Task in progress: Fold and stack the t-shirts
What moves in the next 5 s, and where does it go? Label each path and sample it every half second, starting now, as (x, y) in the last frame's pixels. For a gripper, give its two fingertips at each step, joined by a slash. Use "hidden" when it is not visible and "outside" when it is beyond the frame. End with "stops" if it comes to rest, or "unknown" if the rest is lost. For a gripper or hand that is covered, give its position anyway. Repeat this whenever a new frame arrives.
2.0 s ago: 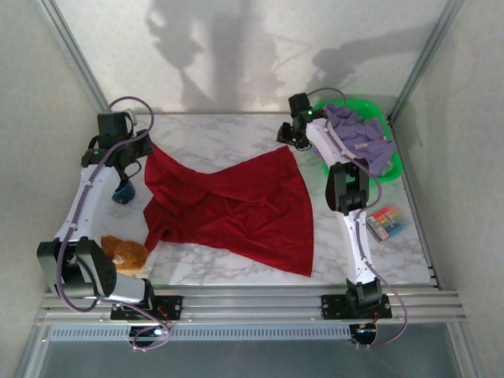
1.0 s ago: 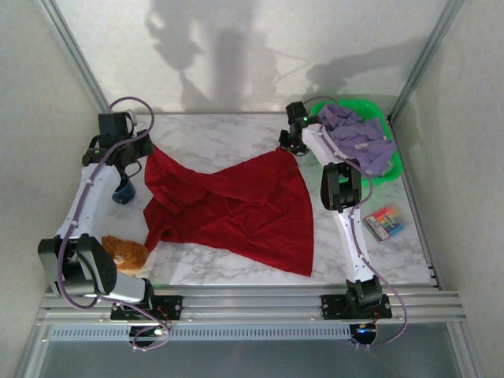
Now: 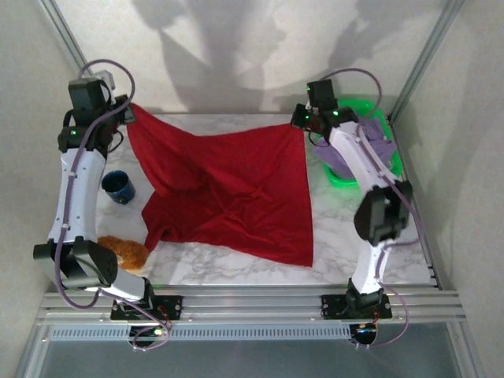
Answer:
red t-shirt: (227, 187) (220, 159) (203, 138) (199, 137) (201, 147) (210, 171) (226, 197) (228, 190) stops
left gripper: (128, 109)/(130, 107) (111, 72)/(113, 72) (64, 19)/(67, 18) (18, 4)/(21, 4) (8, 16)/(10, 17) (61, 26)/(64, 25) (151, 98)/(154, 97) (159, 108)/(167, 105) (165, 134)/(176, 130) (168, 168)/(182, 164) (169, 187)/(184, 183)
right gripper: (295, 123)/(298, 124) (319, 94)/(320, 97) (353, 94)/(355, 95) (385, 92)/(387, 93) (403, 99)/(406, 101) (355, 104)/(358, 105) (308, 121)/(312, 122) (303, 118)/(313, 119) (308, 151)/(320, 155) (319, 204)/(330, 211) (324, 226)/(333, 233)

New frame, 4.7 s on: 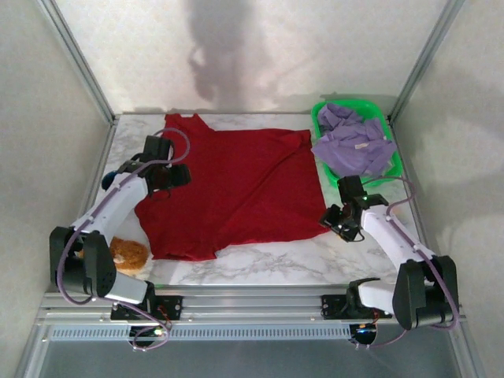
red t-shirt: (228, 188) (228, 188) (231, 192) (233, 195) (233, 196) (232, 197) (232, 198) (232, 198) (232, 197) (234, 196) (234, 191)
left gripper: (169, 181)/(184, 178) (169, 190)/(184, 187) (167, 194)/(182, 191) (161, 211)/(175, 207) (157, 239)/(171, 233) (163, 255)/(176, 247) (165, 256)/(174, 251) (165, 254)/(169, 251) (165, 245)/(168, 243) (165, 231)/(168, 229) (166, 216)/(169, 215)
right gripper: (323, 224)/(334, 233) (325, 227)/(332, 233) (330, 235)/(334, 238) (334, 245)/(338, 248) (334, 246)/(337, 249) (335, 248)/(338, 252) (333, 251)/(336, 254) (331, 253)/(335, 256) (331, 253)/(334, 256) (332, 251)/(335, 254) (331, 241)/(335, 244)

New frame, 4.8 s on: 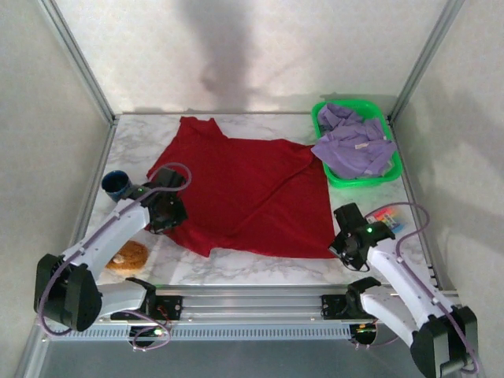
red t-shirt: (235, 195) (233, 186) (232, 177) stops
left gripper: (165, 223)/(168, 221) (168, 206)/(171, 204) (171, 188)/(175, 187) (164, 190)/(171, 187) (157, 191)/(167, 187) (150, 192)/(164, 187) (154, 197)/(166, 192) (159, 197)/(164, 196) (159, 194)/(164, 193) (159, 183)/(164, 181) (159, 171)/(164, 169)
right gripper: (332, 250)/(335, 254) (330, 226)/(333, 229) (327, 202)/(331, 204) (296, 204)/(304, 208) (266, 206)/(277, 211) (235, 208)/(250, 215) (209, 211)/(224, 218) (203, 216)/(215, 222) (207, 220)/(211, 221) (209, 209)/(213, 210) (211, 198)/(215, 199)

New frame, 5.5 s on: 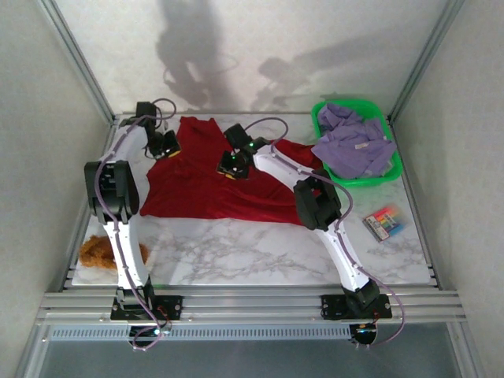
red t-shirt: (233, 177) (233, 177) (233, 177) (233, 177) (233, 177) (232, 179) (230, 188) (228, 193) stops
left gripper: (172, 155)/(177, 153) (178, 138)/(191, 131) (186, 160)/(200, 154) (172, 190)/(186, 186) (163, 205)/(171, 202) (163, 205)/(168, 204) (155, 208)/(160, 207) (158, 202)/(163, 201) (163, 199)/(169, 198) (164, 203)/(169, 202) (165, 204)/(169, 203)
right gripper: (228, 176)/(232, 178) (235, 164)/(249, 169) (258, 189)/(272, 194) (283, 211)/(298, 217) (292, 219)/(302, 222) (290, 223)/(295, 225) (289, 237)/(300, 241) (300, 224)/(314, 228) (307, 210)/(322, 213) stops

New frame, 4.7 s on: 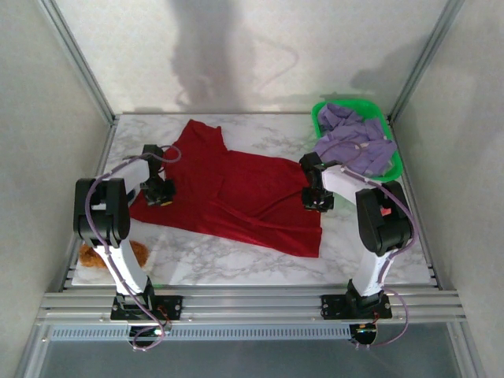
left gripper: (165, 204)/(169, 203) (165, 204)/(169, 203) (165, 204)/(169, 203) (165, 204)/(169, 203) (165, 204)/(169, 203) (165, 204)/(169, 203) (165, 204)/(169, 203) (165, 204)/(169, 203) (165, 204)/(169, 203) (169, 198)/(175, 196) (179, 184)/(190, 181)
right gripper: (308, 209)/(322, 211) (309, 210)/(323, 212) (310, 211)/(323, 214) (313, 212)/(326, 215) (312, 220)/(326, 223) (310, 224)/(324, 228) (310, 222)/(322, 226) (310, 223)/(323, 226) (313, 226)/(326, 229) (315, 227)/(328, 232) (313, 229)/(327, 234)

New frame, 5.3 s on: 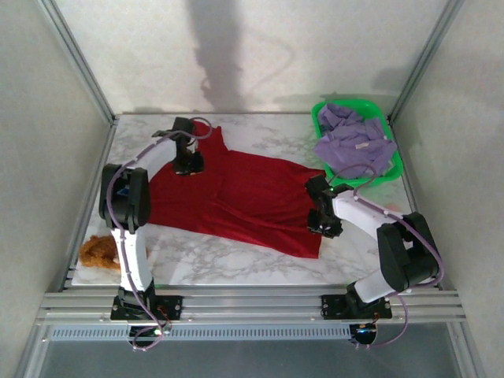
left gripper: (185, 175)/(198, 172) (197, 176)/(211, 174) (209, 176)/(224, 175) (209, 178)/(224, 177) (209, 180)/(224, 179) (209, 183)/(220, 183) (209, 180)/(212, 180) (207, 176)/(211, 176) (205, 174)/(215, 173) (201, 185)/(217, 184) (217, 221)/(233, 221)
right gripper: (313, 231)/(326, 235) (313, 230)/(326, 235) (314, 230)/(326, 234) (316, 230)/(323, 233) (317, 230)/(321, 232) (317, 230)/(320, 232) (318, 228)/(321, 230) (317, 224)/(321, 225) (314, 218)/(324, 221) (299, 219)/(314, 221) (273, 225)/(289, 228)

